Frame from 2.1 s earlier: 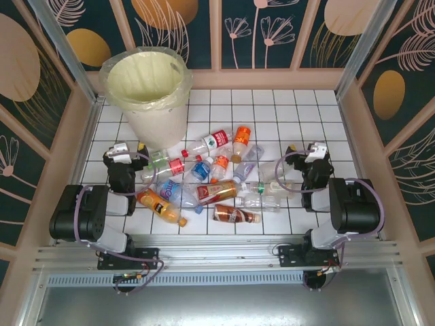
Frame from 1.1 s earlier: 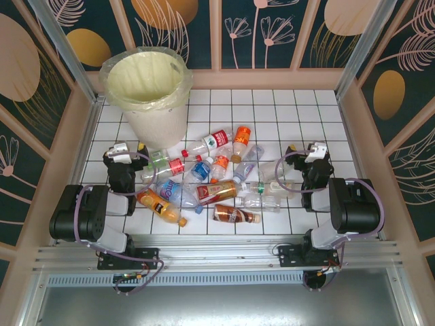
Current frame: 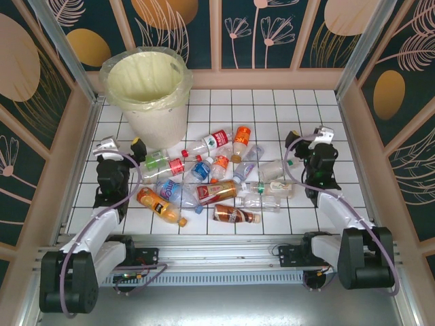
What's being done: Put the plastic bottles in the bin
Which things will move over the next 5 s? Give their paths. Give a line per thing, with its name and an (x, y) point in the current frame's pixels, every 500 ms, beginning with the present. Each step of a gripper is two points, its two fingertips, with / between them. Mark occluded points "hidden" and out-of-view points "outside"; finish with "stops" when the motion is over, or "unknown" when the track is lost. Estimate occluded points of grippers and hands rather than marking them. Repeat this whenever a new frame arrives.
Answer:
clear bottle with green neck band: (276, 169) (276, 169) (276, 169) (276, 169) (276, 169) (275, 168) (275, 166) (274, 165) (274, 165) (274, 164) (276, 154)
robot's left gripper: (113, 145)/(136, 138) (160, 149)/(177, 149) (174, 149)/(187, 155) (174, 148)/(187, 155) (174, 148)/(187, 155) (174, 149)/(187, 155) (179, 150)/(192, 155) (192, 147)/(206, 153) (193, 149)/(207, 155) (193, 149)/(207, 155) (204, 151)/(218, 158)
robot's right gripper: (294, 132)/(317, 139) (295, 142)/(311, 156) (291, 158)/(301, 171) (289, 159)/(297, 171) (288, 158)/(295, 169) (286, 154)/(293, 165) (286, 149)/(291, 158) (286, 145)/(292, 155) (283, 144)/(290, 155) (280, 147)/(285, 156) (284, 136)/(289, 143)

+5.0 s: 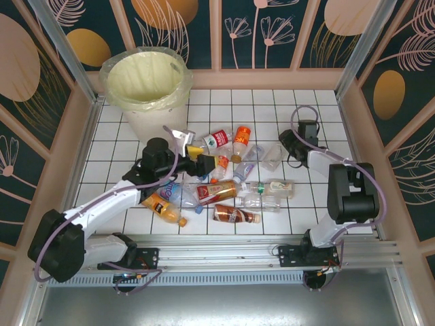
clear bottle with green neck band: (276, 154) (275, 140) (258, 139) (256, 138) (255, 137) (254, 137) (253, 137) (250, 134) (239, 126) (208, 104) (186, 91)
robot's left gripper: (203, 151)/(218, 158) (231, 149)/(243, 158) (245, 142)/(253, 151) (246, 139)/(254, 145) (245, 140)/(255, 146) (249, 143)/(256, 148) (251, 143)/(256, 147) (249, 144)/(254, 147) (240, 135)/(248, 139) (208, 118)/(219, 122) (182, 79)/(196, 82)
robot's right gripper: (283, 137)/(288, 143) (279, 116)/(285, 119) (254, 115)/(259, 117) (253, 113)/(258, 114) (251, 112)/(256, 113) (248, 113)/(253, 113) (248, 113)/(252, 113) (245, 114)/(256, 114) (259, 131)/(274, 127) (263, 144)/(279, 140) (261, 141)/(277, 136)

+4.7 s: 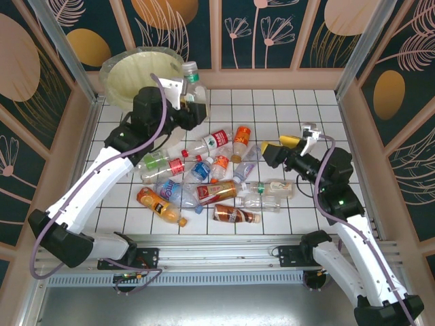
clear bottle with green neck band: (196, 95) (180, 88) (164, 81) (151, 77) (152, 83) hidden hidden hidden hidden hidden hidden
robot's left gripper: (192, 103)/(205, 106) (170, 66)/(185, 68) (151, 69)/(166, 70) (145, 83)/(159, 83) (147, 92)/(162, 92) (144, 90)/(166, 89) (130, 76)/(158, 76) (155, 104)/(179, 110) (187, 138)/(205, 143) (200, 143)/(216, 149) (202, 146)/(218, 151)
robot's right gripper: (263, 143)/(279, 138) (260, 139)/(277, 135) (259, 138)/(275, 134) (256, 140)/(273, 137) (255, 141)/(272, 140) (256, 142)/(274, 142) (260, 150)/(276, 152) (254, 146)/(269, 151) (245, 133)/(259, 137) (242, 133)/(256, 138) (239, 132)/(253, 137)

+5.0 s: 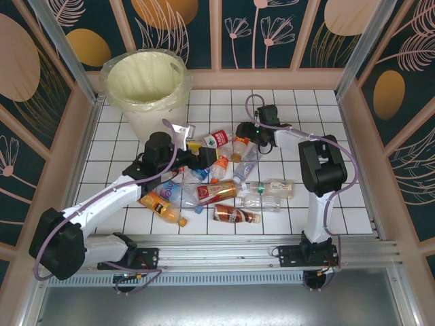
orange-label bottle with gold cap: (241, 143) (242, 142) (243, 141) (244, 130) (237, 130) (233, 132) (232, 134) (232, 134) (232, 134) (228, 123) (202, 88)
robot's left gripper: (202, 146)/(218, 151) (201, 150)/(217, 153) (204, 152)/(219, 155) (209, 149)/(224, 152) (218, 144)/(231, 146) (226, 138)/(238, 140) (230, 140)/(240, 142) (233, 141)/(240, 142) (232, 140)/(239, 141) (227, 129)/(236, 131) (200, 95)/(212, 97)
robot's right gripper: (239, 132)/(253, 137) (238, 133)/(249, 137) (238, 129)/(248, 133) (240, 115)/(250, 119) (231, 114)/(241, 116) (227, 117)/(236, 118) (225, 119)/(234, 120) (224, 121)/(233, 122) (222, 120)/(235, 121) (233, 119)/(249, 115) (238, 136)/(254, 126)

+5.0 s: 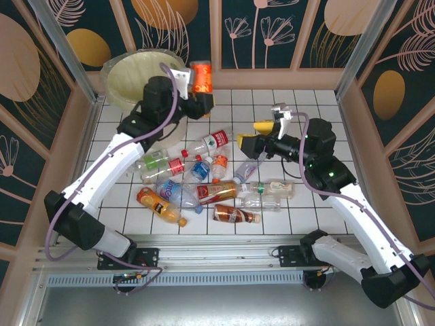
orange-label bottle with gold cap: (202, 88) (161, 54) (155, 65) (157, 73) (160, 81) hidden hidden hidden hidden hidden hidden
robot's left gripper: (199, 94)/(211, 96) (158, 61)/(173, 61) (149, 72)/(162, 71) (151, 80)/(164, 79) (149, 81)/(166, 79) (148, 78)/(168, 77) (141, 72)/(165, 73) (172, 107)/(192, 113) (202, 145)/(218, 155) (214, 164)/(228, 176) (217, 170)/(230, 180)
robot's right gripper: (238, 136)/(254, 126) (236, 141)/(250, 129) (235, 143)/(249, 131) (236, 143)/(252, 133) (237, 142)/(254, 133) (239, 144)/(257, 137) (246, 147)/(266, 146) (255, 155)/(275, 160) (260, 153)/(276, 163) (256, 154)/(270, 163) (251, 151)/(263, 159)

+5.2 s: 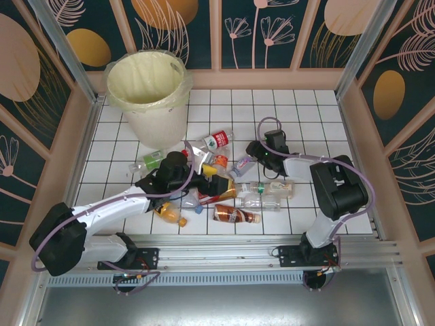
clear bottle with purple label: (247, 162) (245, 158) (244, 156) (245, 150) (245, 146) (245, 149) (244, 151) (243, 152) (242, 148) (229, 121) (208, 82)
robot's left gripper: (217, 171)/(231, 181) (219, 175)/(233, 184) (219, 176)/(233, 185) (221, 173)/(236, 182) (230, 163)/(244, 170) (238, 161)/(250, 165) (242, 160)/(252, 165) (244, 161)/(251, 164) (242, 157)/(249, 160) (236, 146)/(246, 149) (213, 101)/(226, 105)
robot's right gripper: (251, 149)/(262, 157) (247, 143)/(259, 151) (244, 140)/(255, 147) (244, 133)/(255, 138) (241, 122)/(252, 125) (240, 126)/(251, 127) (233, 131)/(244, 131) (233, 132)/(243, 132) (231, 131)/(249, 131) (243, 138)/(260, 132) (247, 154)/(263, 143)

